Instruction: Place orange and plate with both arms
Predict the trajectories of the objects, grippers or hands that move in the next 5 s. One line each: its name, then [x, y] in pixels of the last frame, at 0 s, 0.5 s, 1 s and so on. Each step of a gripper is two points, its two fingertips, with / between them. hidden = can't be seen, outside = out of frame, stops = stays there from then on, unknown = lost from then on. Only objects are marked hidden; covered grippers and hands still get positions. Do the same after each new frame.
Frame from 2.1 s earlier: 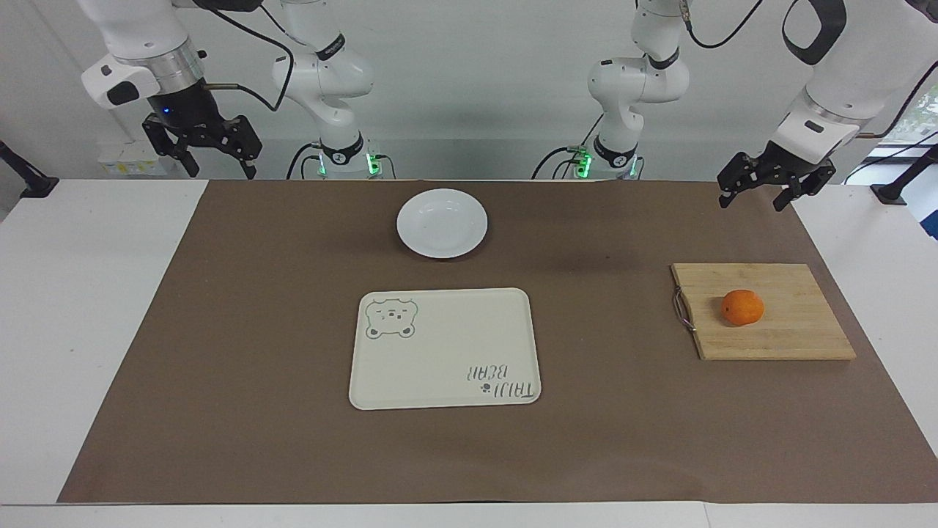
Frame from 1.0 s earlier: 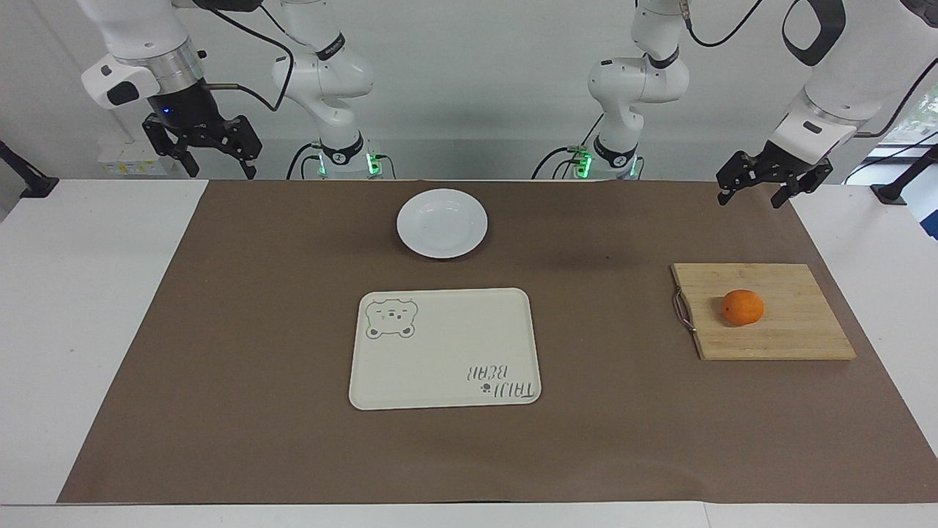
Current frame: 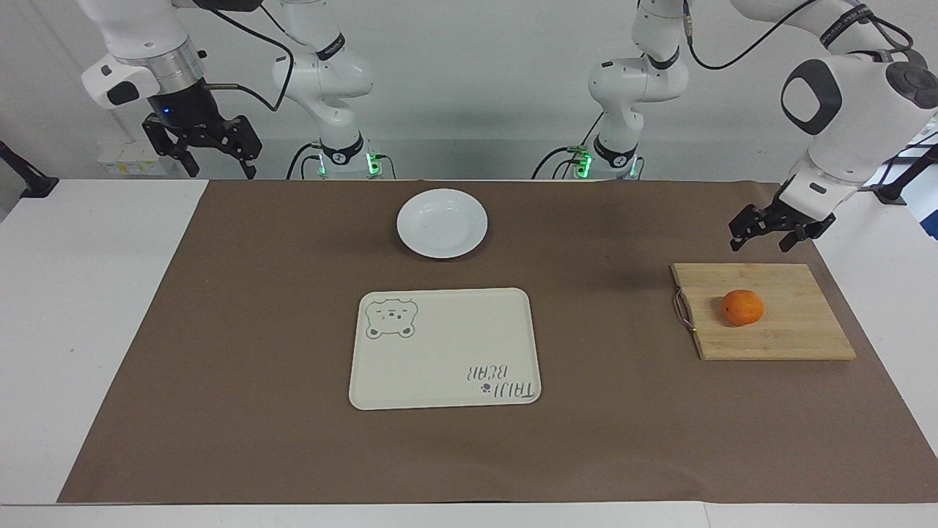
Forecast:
orange: [742, 307] [742, 307] [742, 307] [742, 309] [747, 306] [722, 289] [662, 278] [591, 264] [522, 250] [487, 240] [453, 226]
robot's left gripper: [737, 247]/[783, 247] [731, 276]/[774, 280] [729, 305]/[771, 310] [722, 312]/[753, 312] [725, 309]/[757, 306] [700, 293]/[731, 287] [639, 283]/[671, 275] [564, 263]/[595, 257] [501, 252]/[531, 249] [467, 244]/[496, 243] [434, 227]/[462, 229]

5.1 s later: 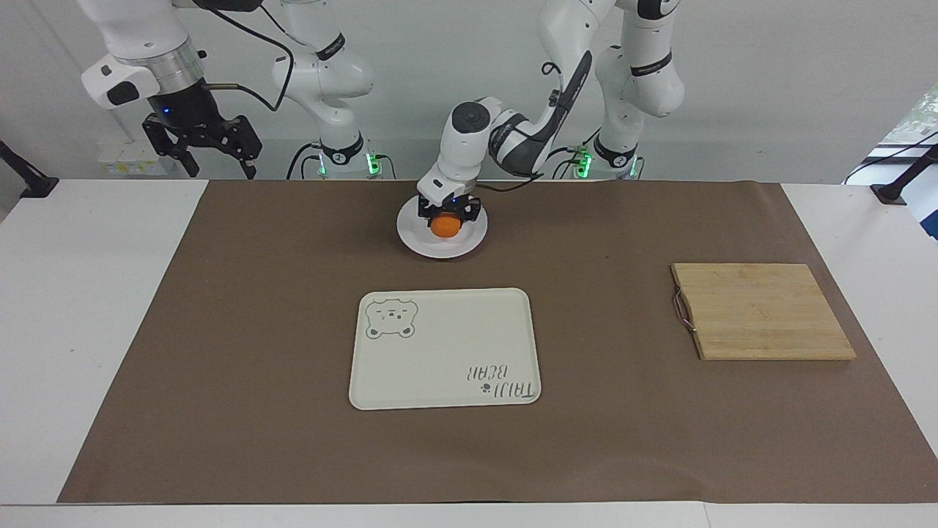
robot's left gripper: [429, 226]/[456, 228] [437, 236]/[472, 235] [492, 254]/[529, 248] [582, 279]/[620, 275] [666, 259]/[707, 260] [701, 230]/[748, 232] [712, 209]/[761, 211] stops
robot's right gripper: [197, 173]/[250, 175] [197, 173]/[250, 175] [197, 173]/[250, 175] [197, 173]/[250, 175] [197, 173]/[250, 175] [197, 173]/[250, 175] [197, 173]/[250, 175] [227, 174]/[277, 171] [327, 202]/[365, 187] [364, 218]/[392, 201] [381, 220]/[403, 200]

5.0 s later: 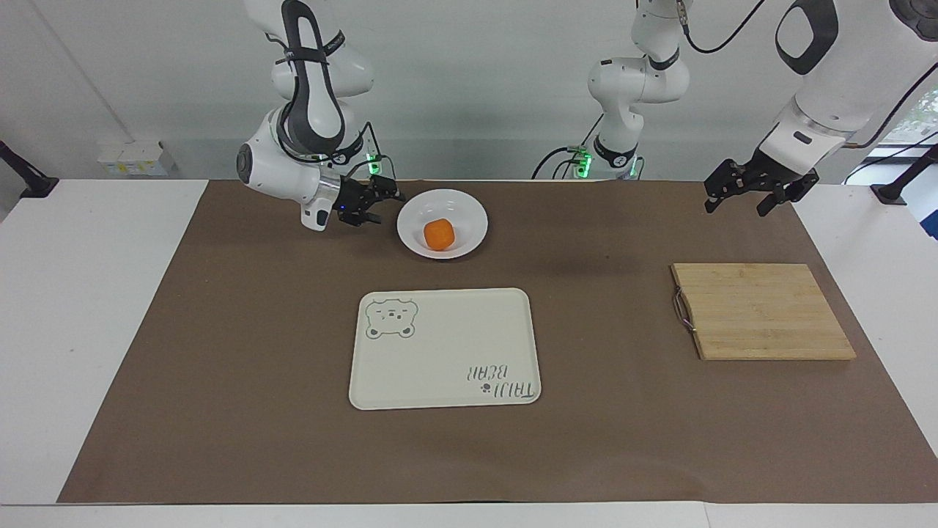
orange: [438, 235] [438, 235] [438, 235] [448, 228] [460, 220] [461, 233] [457, 271] [474, 327] [469, 361] [476, 343] [464, 349]
white plate: [443, 223] [443, 223] [443, 223] [446, 223] [448, 226] [445, 246] [443, 289] [455, 331] [458, 346] [455, 341] [454, 339]
robot's right gripper: [381, 220]/[404, 199] [391, 223]/[410, 204] [397, 219]/[414, 203] [410, 213]/[412, 212] [412, 215]/[413, 214] [404, 228]/[404, 227] [401, 267]/[402, 266] [417, 311]/[418, 310] [416, 320]/[417, 319] [416, 315]/[417, 314] [386, 317]/[406, 308]

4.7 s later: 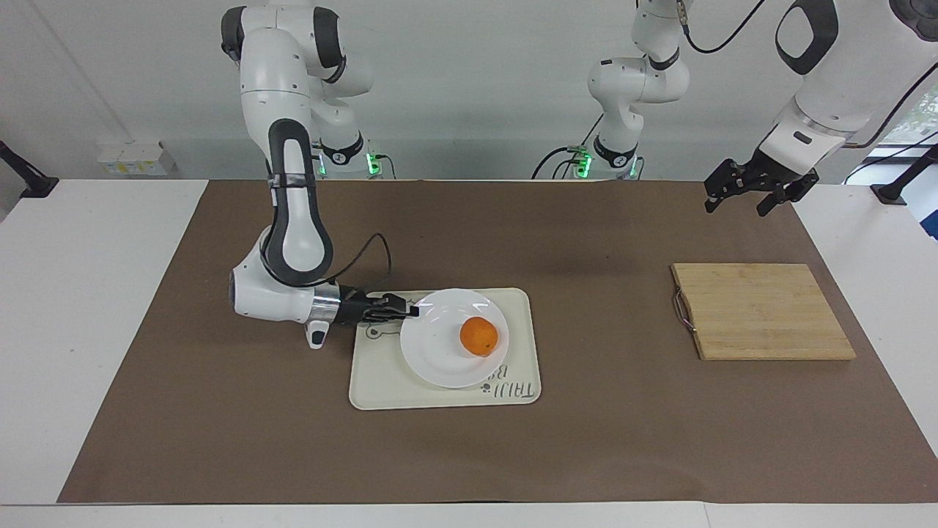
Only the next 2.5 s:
orange: [479, 336] [457, 356] [465, 352] [471, 348] stops
robot's right gripper: [411, 315]/[416, 313] [370, 318]/[397, 306] [315, 308]/[356, 300] [260, 281]/[307, 277] [217, 211]/[267, 212] [201, 167]/[253, 171]

